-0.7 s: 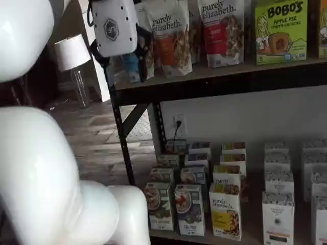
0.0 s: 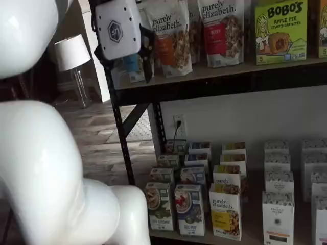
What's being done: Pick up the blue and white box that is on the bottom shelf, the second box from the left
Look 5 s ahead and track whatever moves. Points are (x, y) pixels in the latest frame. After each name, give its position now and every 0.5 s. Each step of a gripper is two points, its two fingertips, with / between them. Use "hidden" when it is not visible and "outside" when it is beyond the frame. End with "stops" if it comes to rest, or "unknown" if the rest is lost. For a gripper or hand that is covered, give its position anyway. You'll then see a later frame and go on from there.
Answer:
gripper: (117, 85)/(147, 78) (128, 98)/(155, 92) (136, 116)/(162, 113) (145, 129)/(170, 126) (153, 136)/(176, 133) (153, 142)/(176, 141) (151, 155)/(173, 155) (154, 165)/(175, 163) (161, 170)/(181, 168) (165, 176)/(184, 175) (169, 177)/(187, 176)

